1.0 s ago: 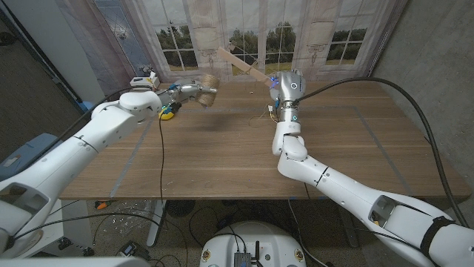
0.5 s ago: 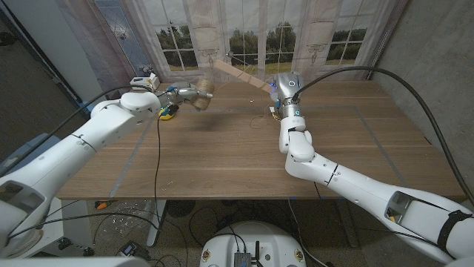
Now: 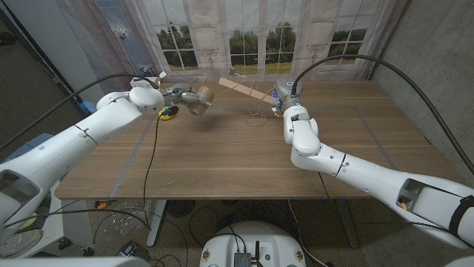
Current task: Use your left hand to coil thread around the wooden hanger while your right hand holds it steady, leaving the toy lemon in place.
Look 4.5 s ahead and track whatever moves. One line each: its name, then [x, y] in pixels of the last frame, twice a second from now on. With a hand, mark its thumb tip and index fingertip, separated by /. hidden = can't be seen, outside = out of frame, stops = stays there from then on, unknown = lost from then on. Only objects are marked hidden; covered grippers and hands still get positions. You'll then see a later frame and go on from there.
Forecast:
spool of brown twine: [201, 100] [199, 105] [198, 110] [197, 116] [198, 121] [199, 124] [199, 123] [199, 121] stops
wooden hanger: [254, 91] [256, 102] [258, 112] [259, 118] stops
left robot hand: [211, 105]/[206, 96] [208, 112]/[205, 102] [205, 119]/[203, 107] [203, 125]/[202, 112] [201, 127]/[203, 115] [200, 125]/[202, 114] [201, 118]/[200, 107] [207, 112]/[205, 100] [212, 102]/[209, 90] [215, 96]/[212, 85]
right robot hand: [272, 101]/[274, 90] [272, 108]/[275, 99] [272, 114]/[275, 107] [271, 120]/[272, 112] [270, 121]/[270, 113] [270, 121]/[270, 113] [266, 121]/[270, 111] [262, 114]/[268, 105] [261, 106]/[265, 98] [261, 102]/[262, 94]

